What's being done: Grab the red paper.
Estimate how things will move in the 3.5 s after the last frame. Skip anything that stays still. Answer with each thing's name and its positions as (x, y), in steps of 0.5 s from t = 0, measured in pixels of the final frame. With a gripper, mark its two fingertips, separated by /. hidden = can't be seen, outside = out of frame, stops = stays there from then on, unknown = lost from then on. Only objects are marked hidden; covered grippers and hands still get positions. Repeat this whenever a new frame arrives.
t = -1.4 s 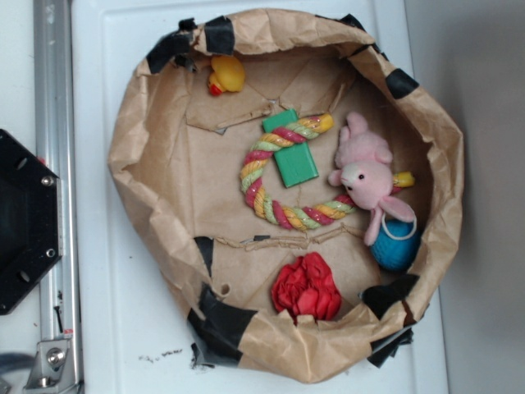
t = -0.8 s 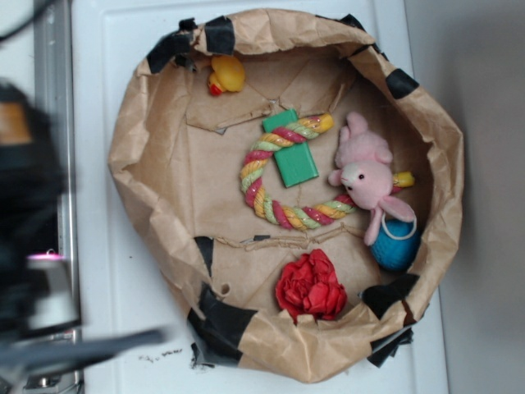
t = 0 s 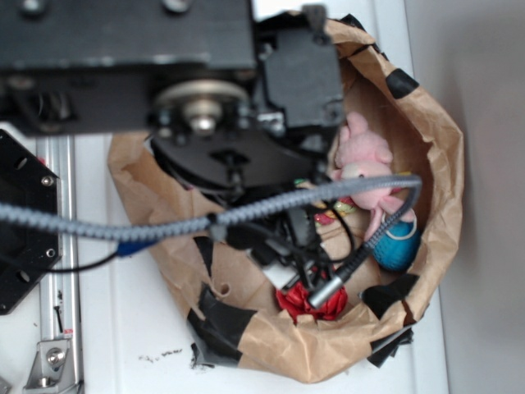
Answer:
crumpled red paper: (311, 287) (311, 287) (311, 287) (307, 290) (302, 291) (299, 287) (286, 283) (267, 270)
black robot gripper: (272, 268)/(195, 177) (343, 265)/(272, 176) (392, 268)/(327, 188) (360, 284)/(298, 212) (325, 302)/(263, 231) (329, 316)/(269, 249) (316, 311)/(270, 255) (292, 289)/(257, 248)

